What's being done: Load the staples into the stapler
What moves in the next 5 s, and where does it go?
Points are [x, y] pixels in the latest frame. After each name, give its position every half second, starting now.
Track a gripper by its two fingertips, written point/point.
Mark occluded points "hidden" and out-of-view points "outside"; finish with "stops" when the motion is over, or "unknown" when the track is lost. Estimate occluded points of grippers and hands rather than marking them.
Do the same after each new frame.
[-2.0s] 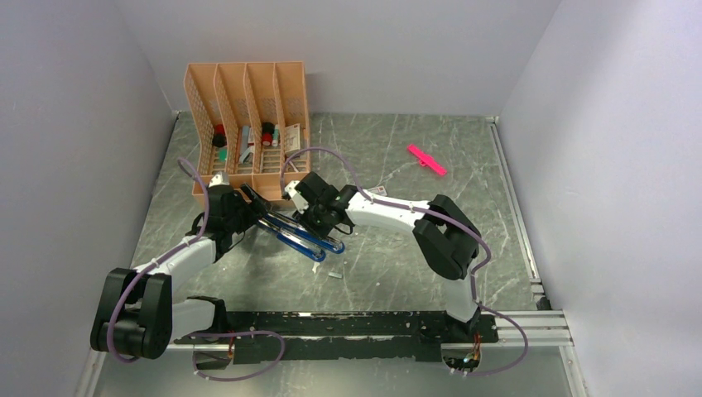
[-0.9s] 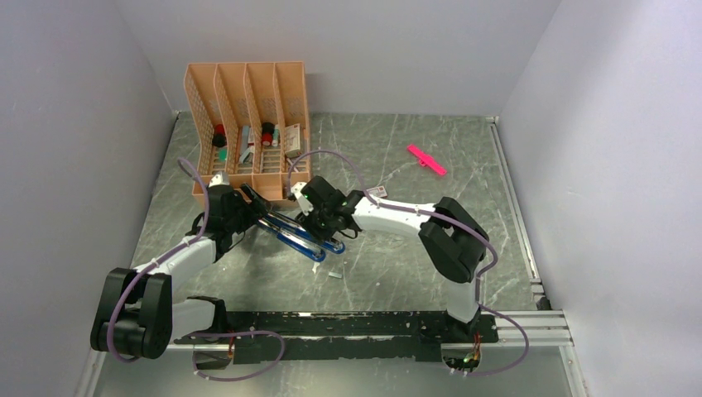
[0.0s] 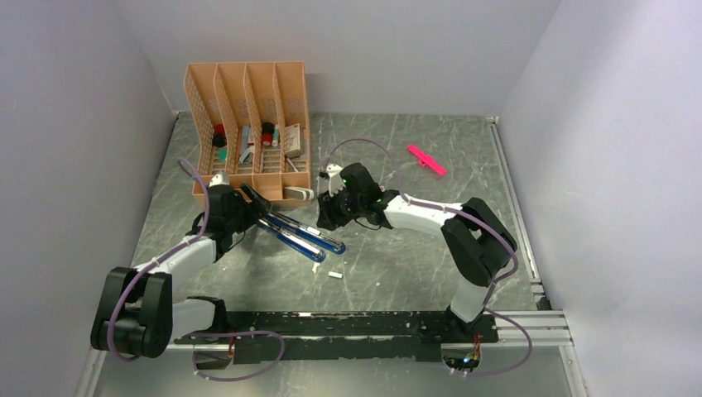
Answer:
robot's right gripper: [317, 225]/[325, 219] [314, 232]/[321, 227] [313, 232]/[320, 227] [313, 234]/[320, 229] [314, 233]/[317, 230] [316, 232]/[319, 230] [317, 234]/[319, 232] [315, 236]/[317, 233] [315, 235]/[317, 232] stops

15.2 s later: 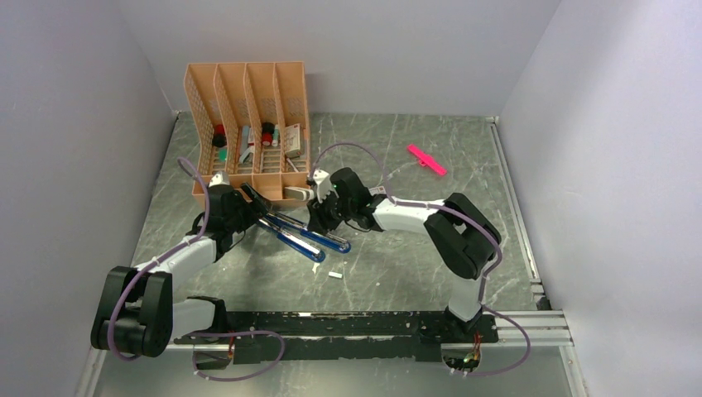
silver staple strip: [315, 229] hidden hidden hidden hidden hidden [316, 226] [324, 215] [327, 212] stops
robot's right gripper: [308, 229]/[314, 222] [310, 231]/[314, 226] [310, 230]/[314, 226] [310, 229]/[314, 225] [311, 228]/[313, 225] [312, 228]/[314, 226] [313, 222]/[315, 219] [328, 207]/[331, 206] [326, 202]/[330, 200] [328, 208]/[337, 203] [330, 210]/[338, 205]

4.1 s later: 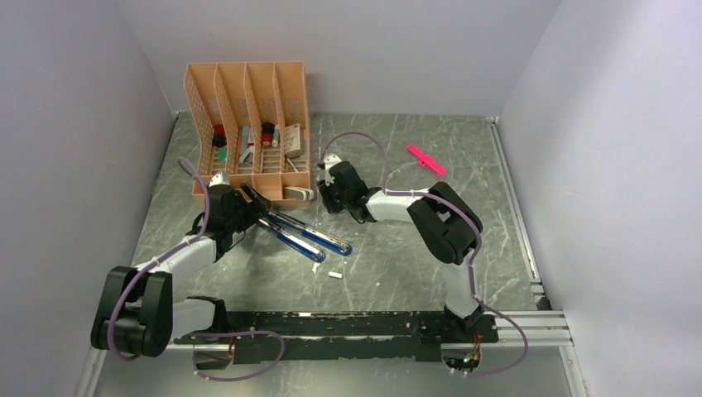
silver staple strip: [328, 213] [330, 213] [332, 213] [333, 213] [332, 213] [332, 213] [333, 214] [334, 215] [331, 219] [321, 226] [315, 230]
robot's right gripper: [324, 202]/[332, 198] [329, 210]/[338, 204] [331, 210]/[338, 206] [331, 209]/[336, 206] [330, 210]/[335, 208] [331, 210]/[335, 208] [332, 211]/[335, 209] [333, 210]/[335, 209] [332, 213]/[334, 211] [323, 229]/[325, 227] [321, 231]/[323, 229]

